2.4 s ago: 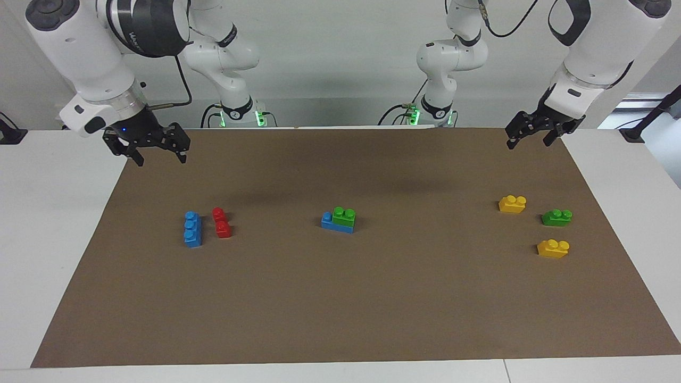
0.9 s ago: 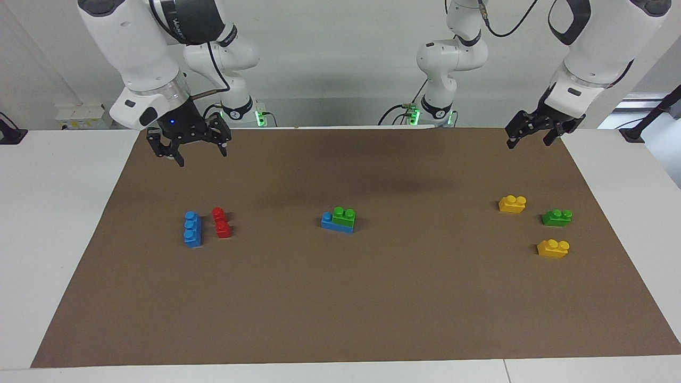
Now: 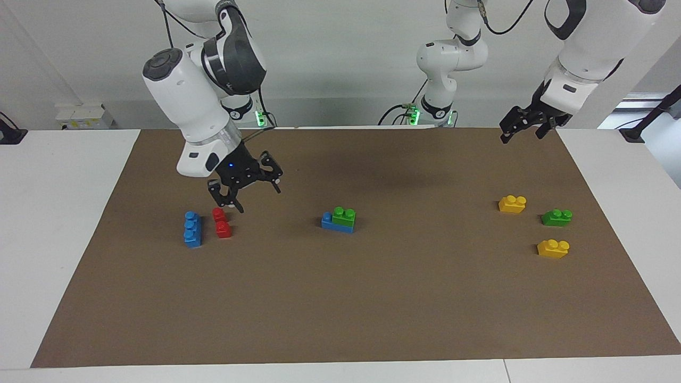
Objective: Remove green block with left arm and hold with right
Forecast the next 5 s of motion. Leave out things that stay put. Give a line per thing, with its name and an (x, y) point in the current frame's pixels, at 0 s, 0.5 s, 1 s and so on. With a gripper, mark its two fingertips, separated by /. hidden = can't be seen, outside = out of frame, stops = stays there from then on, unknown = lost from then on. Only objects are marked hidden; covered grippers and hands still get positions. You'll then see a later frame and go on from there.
robot's left gripper: (506, 140)/(538, 135) (474, 144)/(498, 130) (439, 155)/(452, 135) (413, 164)/(417, 142) (392, 183)/(393, 160) (381, 198)/(380, 174) (370, 208)/(368, 183) (355, 217)/(353, 192) (354, 222)/(352, 197) (353, 226)/(350, 201) (352, 229)/(349, 204)
robot's right gripper: (243, 210)/(276, 192) (270, 218)/(296, 193) (289, 216)/(304, 189) (298, 214)/(310, 190) (311, 218)/(321, 195) (313, 220)/(323, 197) (314, 227)/(325, 204) (316, 235)/(328, 212) (320, 236)/(331, 213) (325, 237)/(335, 215) (330, 235)/(337, 220)

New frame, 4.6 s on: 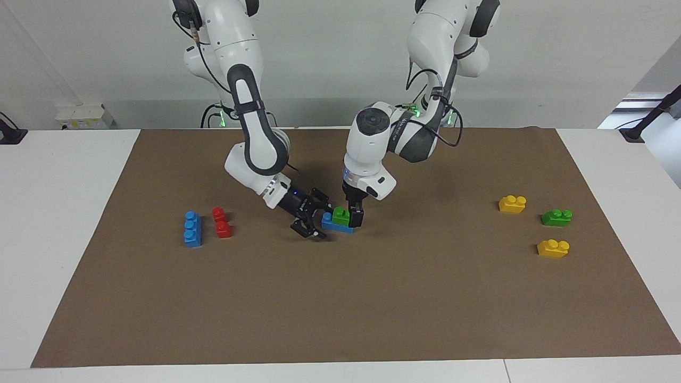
green toy brick: (344, 217) (344, 221) (345, 224) (345, 224) (345, 224) (345, 224) (346, 224) (352, 221) (370, 211) (396, 207) (438, 213)
robot's left gripper: (353, 227)/(349, 202) (353, 229)/(349, 204) (352, 231)/(348, 206) (350, 231)/(346, 207) (349, 232)/(346, 210) (349, 233)/(345, 211) (351, 234)/(346, 211) (349, 231)/(348, 220) (371, 214)/(369, 205) (391, 211)/(389, 202) (440, 217)/(438, 207)
robot's right gripper: (325, 237)/(335, 216) (331, 235)/(337, 221) (333, 232)/(338, 224) (334, 232)/(338, 224) (334, 232)/(338, 224) (334, 232)/(338, 224) (335, 232)/(339, 223) stops

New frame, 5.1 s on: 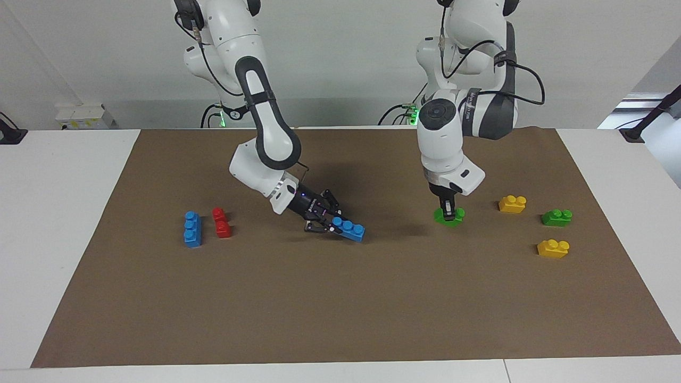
green toy brick: (449, 216) (480, 223) (507, 230) (518, 235) (515, 239) stops
long blue toy brick: (348, 229) (343, 225) (317, 219) (279, 208) (253, 193) (224, 183) (220, 183) (215, 182) stops
robot's left gripper: (449, 219)/(448, 209) (482, 226)/(481, 216) (509, 233)/(509, 223) (517, 236)/(519, 227) (514, 239)/(517, 230) (512, 242)/(514, 234) (504, 245)/(509, 232) (507, 247)/(514, 225) (503, 243)/(508, 221) (491, 237)/(494, 213) (486, 228)/(486, 201)
robot's right gripper: (341, 232)/(345, 223) (338, 229)/(342, 219) (309, 221)/(314, 212) (273, 210)/(277, 201) (247, 196)/(250, 187) (220, 186)/(222, 177) (202, 178)/(204, 170) (207, 182)/(209, 174) (207, 185)/(209, 177) (204, 193)/(209, 173) (197, 184)/(204, 161)

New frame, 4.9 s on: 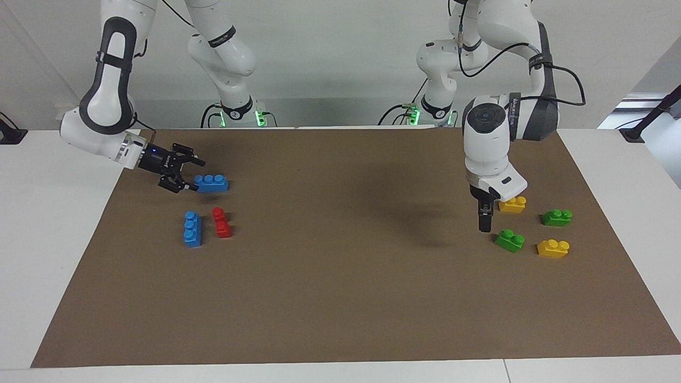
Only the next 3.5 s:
robot's left gripper: (487, 230)/(488, 204) (489, 216)/(493, 189) (496, 199)/(510, 174) (510, 177)/(534, 160) (512, 155)/(543, 147) (508, 143)/(542, 137) (513, 143)/(545, 137) (514, 144)/(544, 139)
robot's right gripper: (199, 189)/(205, 166) (198, 180)/(207, 152) (209, 179)/(230, 152) (198, 177)/(230, 160) (182, 169)/(217, 163) (175, 168)/(210, 164) (160, 168)/(198, 165) (155, 165)/(193, 163)

